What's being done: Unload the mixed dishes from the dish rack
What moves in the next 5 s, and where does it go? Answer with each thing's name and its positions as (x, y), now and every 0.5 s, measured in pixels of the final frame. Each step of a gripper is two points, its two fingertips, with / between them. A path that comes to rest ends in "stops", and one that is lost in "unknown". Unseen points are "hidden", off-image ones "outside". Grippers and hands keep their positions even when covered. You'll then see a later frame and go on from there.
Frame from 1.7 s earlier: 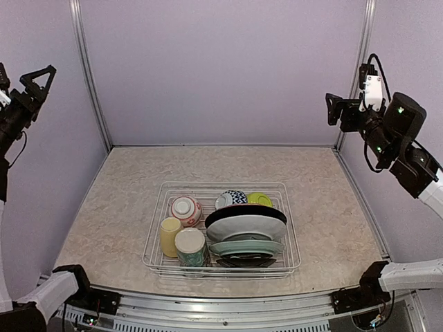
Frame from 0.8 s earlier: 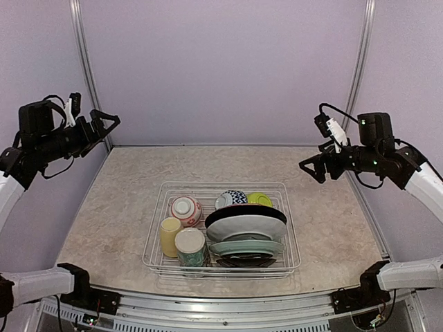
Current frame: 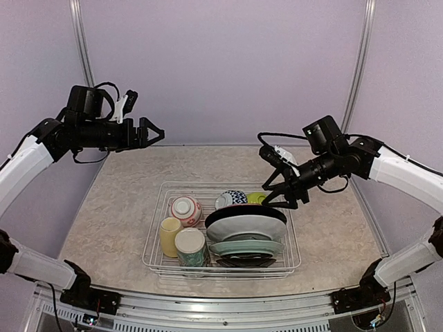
black-rimmed plate: (246, 224) (246, 224) (246, 225) (246, 223) (245, 218) (245, 206) (242, 185) (237, 156) (258, 127) (303, 139) (333, 167)
robot's left gripper: (143, 140)/(164, 136) (142, 148)/(164, 147) (139, 148)/(161, 149) (141, 149)/(162, 150) (143, 152)/(165, 153) (143, 153)/(165, 153) (143, 153)/(165, 153) (138, 152)/(160, 150) (132, 148)/(154, 145) (127, 145)/(148, 140) (121, 143)/(142, 137)
robot's right gripper: (263, 205)/(264, 189) (258, 213)/(258, 203) (253, 219)/(252, 212) (251, 220)/(251, 218) (250, 212)/(250, 211) (249, 197)/(249, 197) (250, 176)/(250, 175) (246, 151)/(246, 151) (256, 117)/(257, 117) (305, 123)/(306, 123) (321, 163)/(322, 162)

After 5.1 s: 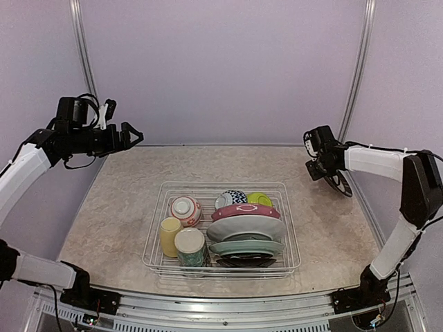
black-rimmed plate: (332, 176) (323, 177) (321, 179) stops
robot's left gripper: (121, 144)/(142, 137) (121, 145)/(142, 139) (120, 147)/(141, 140) (121, 147)/(142, 140) (121, 147)/(142, 140) (122, 148)/(143, 141) (122, 149)/(143, 142) (123, 150)/(144, 142) (124, 151)/(144, 144) stops
robot's right gripper: (319, 168)/(319, 167) (310, 169)/(312, 168) (298, 176)/(309, 171) (294, 158)/(317, 153) (310, 147)/(333, 141) (294, 189)/(296, 168) (273, 216)/(268, 200) (266, 226)/(262, 215) (262, 229)/(258, 221) (253, 236)/(251, 230) (247, 226)/(247, 225)

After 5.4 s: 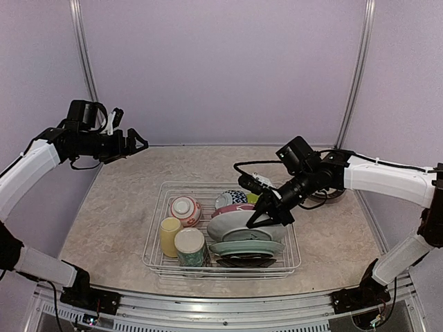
red and teal plate with white underside: (246, 230) (248, 221) (242, 202) (236, 179) (255, 147) (305, 140) (324, 164) (324, 174) (322, 177) stops
robot's right gripper: (247, 226)/(247, 225) (251, 215)/(251, 214) (249, 202)/(249, 201) (248, 170)/(247, 169) (253, 131)/(253, 130) (295, 123)/(296, 122) (313, 150)/(315, 149) (308, 167)/(309, 167) (305, 171)/(307, 169) (298, 179)/(309, 170) (298, 160)/(317, 150)

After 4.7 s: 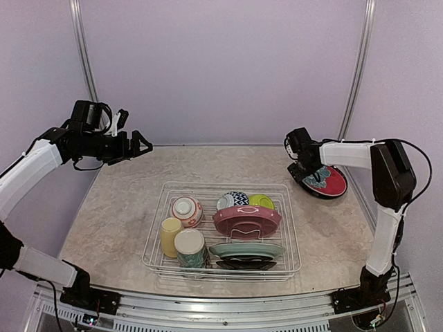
pale green plate: (246, 253) (246, 253) (246, 253) (246, 253) (246, 253) (246, 253) (246, 253) (245, 249) (244, 245) (244, 235) (241, 209)
robot's right gripper: (297, 174)/(312, 165) (297, 156)/(321, 147) (285, 162)/(302, 148) (270, 199)/(274, 175) (250, 241)/(251, 217) (245, 253)/(246, 239) (245, 259)/(245, 251) (243, 252)/(243, 248) (241, 249)/(241, 245) (241, 235)/(241, 232) (243, 219)/(243, 216)

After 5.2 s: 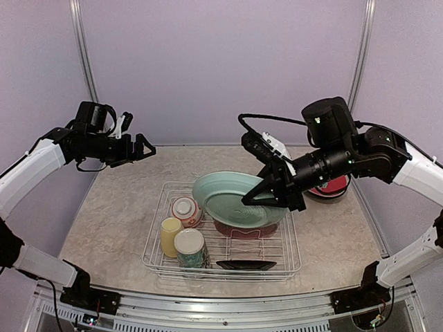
pale green plate: (240, 200) (286, 160) (324, 150) (324, 169) (320, 174) stops
robot's left gripper: (134, 158)/(155, 152) (135, 158)/(156, 152) (136, 158)/(156, 152) (136, 158)/(157, 152) (136, 158)/(157, 152) (136, 158)/(157, 152) (133, 114)/(152, 102) (128, 127)/(145, 115) (129, 121)/(144, 109) stops
robot's right gripper: (244, 199)/(243, 195) (287, 121)/(290, 119) (311, 149)/(314, 147) (312, 168)/(314, 166) (304, 175)/(313, 168) (298, 165)/(319, 153) (290, 156)/(310, 145) (258, 202)/(263, 180) (249, 226)/(249, 212) (245, 227)/(245, 221) (247, 225)/(247, 220)

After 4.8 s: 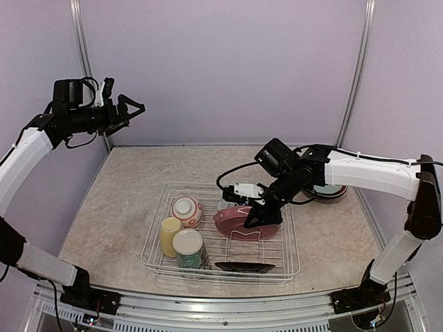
pink dotted plate: (247, 223) (253, 219) (251, 192) (256, 171) (309, 142) (322, 154) (324, 169) (324, 174) stops
robot's left gripper: (129, 121)/(144, 109) (129, 121)/(144, 109) (129, 122)/(144, 109) (131, 122)/(145, 109) (133, 126)/(148, 113) (135, 129)/(150, 115) (135, 131)/(150, 117) (137, 131)/(152, 117) (138, 131)/(153, 117) (140, 132)/(154, 118) (143, 133)/(157, 119)
robot's right gripper: (245, 226)/(245, 220) (251, 220)/(251, 215) (250, 194)/(250, 188) (253, 171)/(256, 166) (299, 136)/(305, 134) (310, 146)/(315, 144) (309, 165)/(314, 162) (312, 170)/(315, 167) (303, 173)/(317, 163) (299, 176)/(318, 167) (302, 170)/(322, 162)

